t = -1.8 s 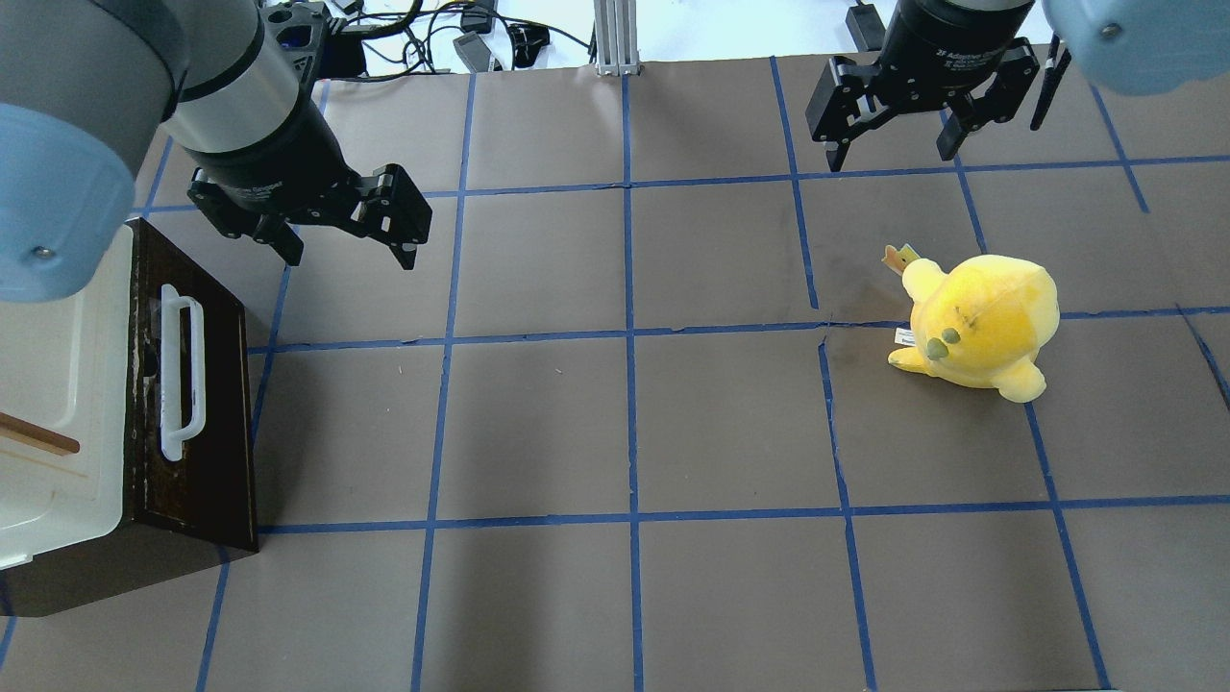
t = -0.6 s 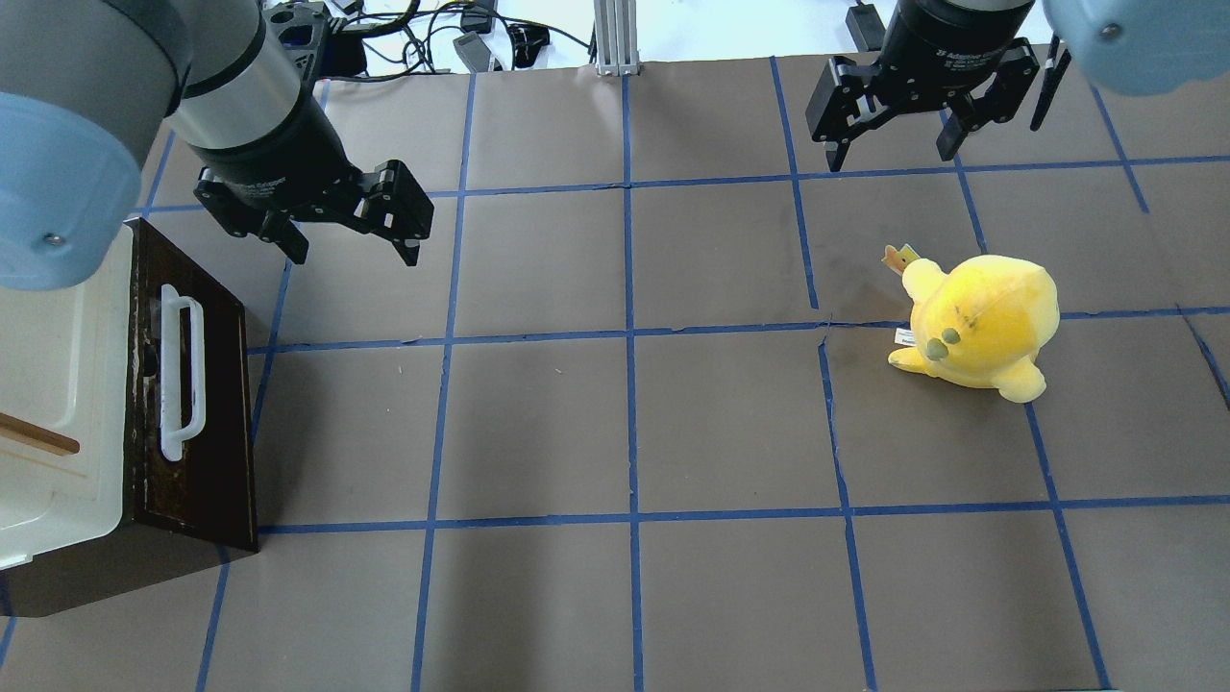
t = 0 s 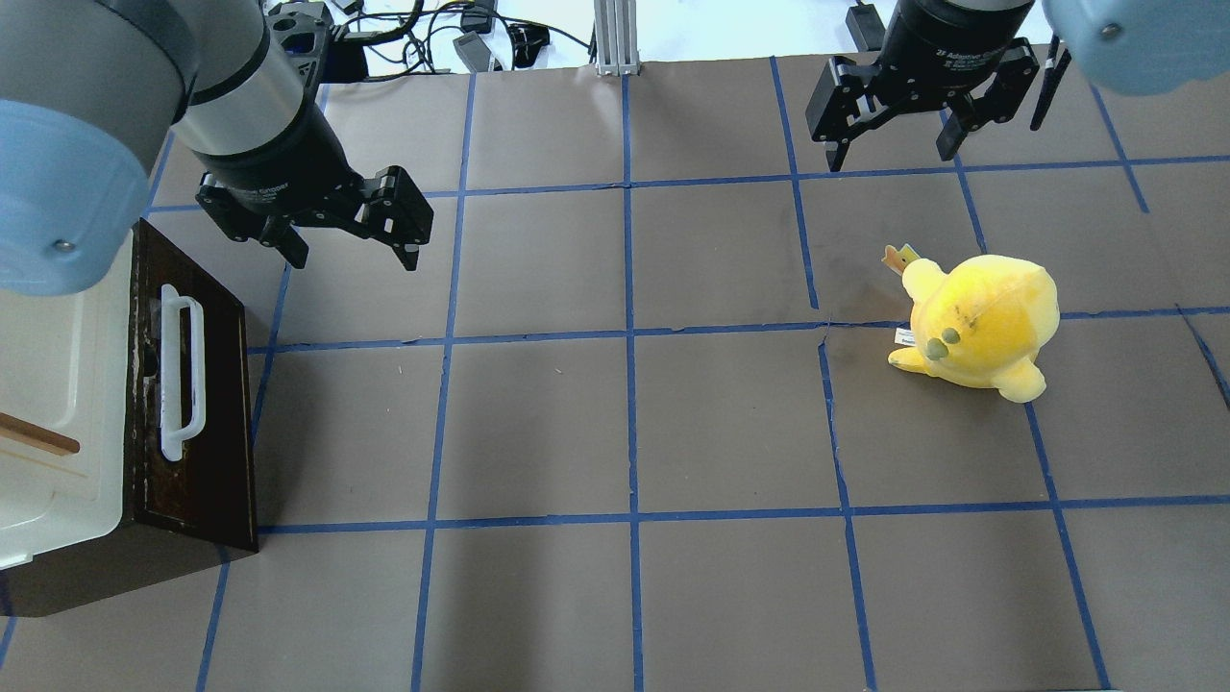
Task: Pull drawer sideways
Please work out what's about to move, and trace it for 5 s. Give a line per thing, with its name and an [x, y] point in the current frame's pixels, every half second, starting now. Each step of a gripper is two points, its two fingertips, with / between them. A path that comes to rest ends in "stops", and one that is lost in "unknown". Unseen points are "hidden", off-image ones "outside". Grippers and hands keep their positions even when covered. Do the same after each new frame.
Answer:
robot's left gripper: [311, 260]/[411, 261] [324, 273]/[422, 268] [326, 325]/[418, 314] [287, 360]/[373, 365] [245, 354]/[323, 381] [222, 324]/[285, 368] [205, 297]/[265, 345] [182, 303]/[244, 349] [176, 312]/[235, 360] [175, 321]/[231, 373] [170, 330]/[224, 380]

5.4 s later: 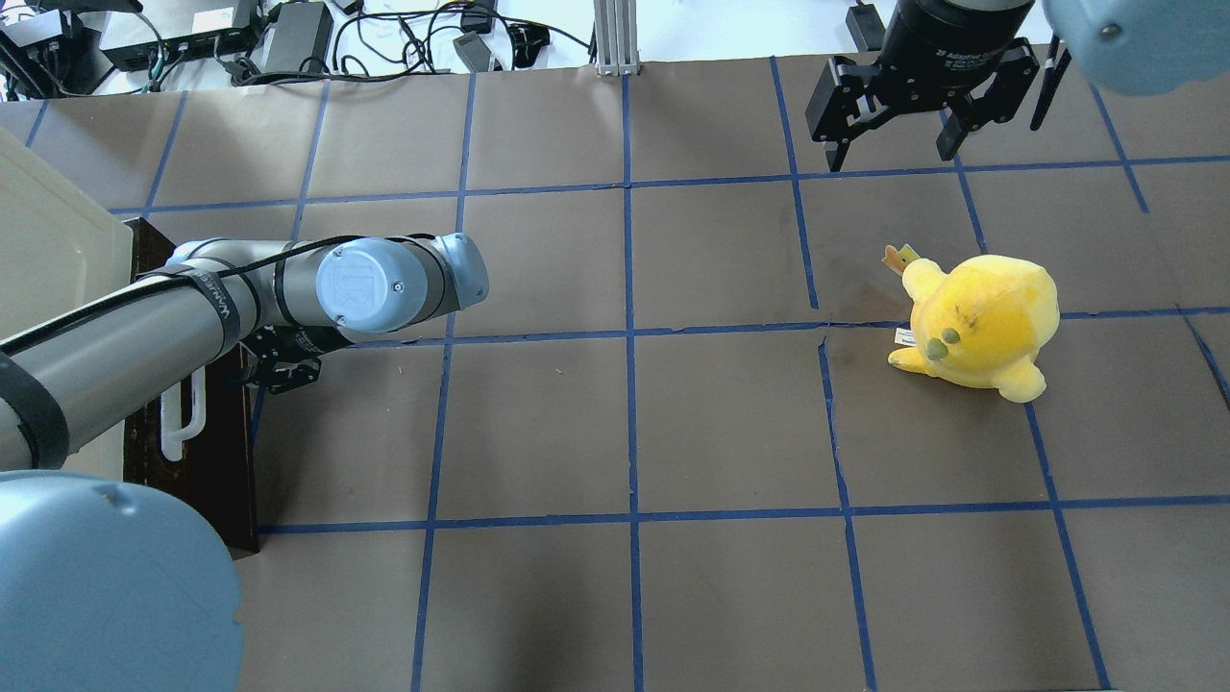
dark wooden drawer with white handle: [119, 390] [119, 390] [119, 390] [119, 390] [122, 384] [129, 383] [141, 382] [155, 381] [165, 380] [176, 378] [184, 377]
robot's left gripper: [167, 338]/[221, 383] [168, 352]/[203, 379] [177, 361]/[195, 375] [179, 361]/[194, 371] [182, 353]/[196, 363] [189, 352]/[203, 362] [206, 349]/[220, 359] [218, 351]/[231, 361] [233, 348]/[245, 358] [243, 345]/[256, 355] [251, 343]/[264, 353]

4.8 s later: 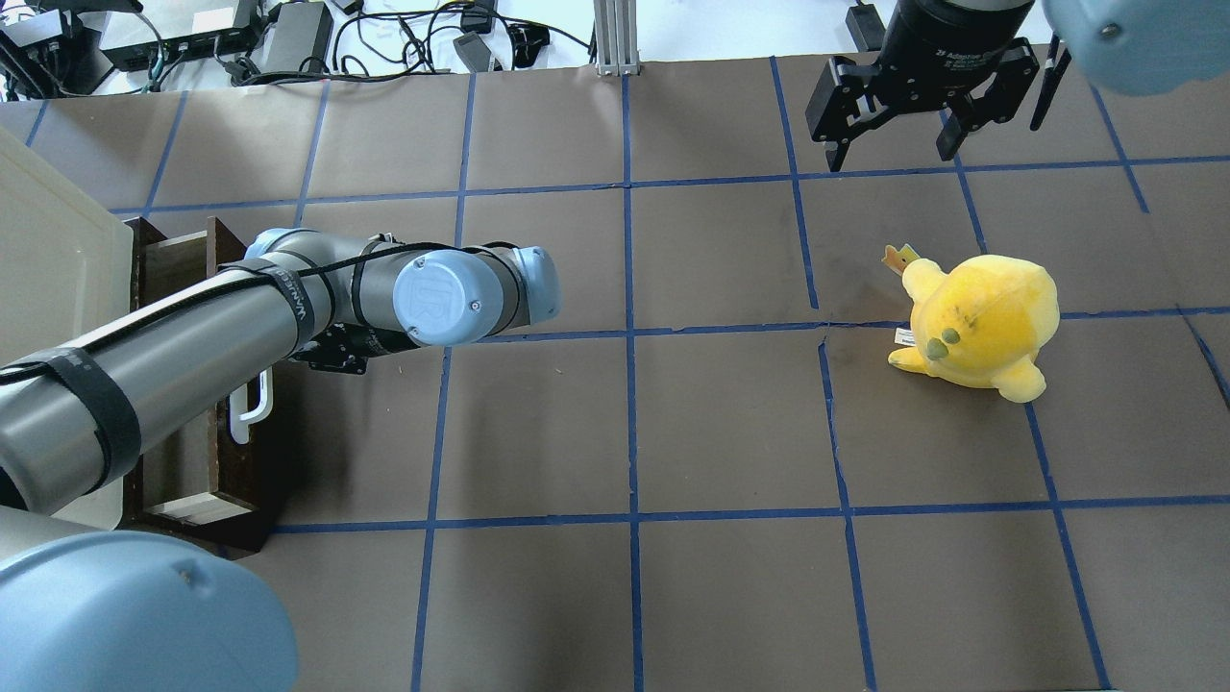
dark wooden drawer with white handle: [181, 377] [189, 376] [196, 375] [203, 373] [210, 373] [216, 371] stops
robot's left gripper: [248, 343]/[261, 354] [257, 341]/[270, 351] [266, 337]/[279, 347] [274, 334]/[286, 345] [283, 334]/[294, 344] [291, 334]/[302, 344] [290, 328]/[309, 345] [281, 302]/[335, 345] [314, 262]/[401, 299] [310, 260]/[418, 265] [271, 243]/[378, 228]

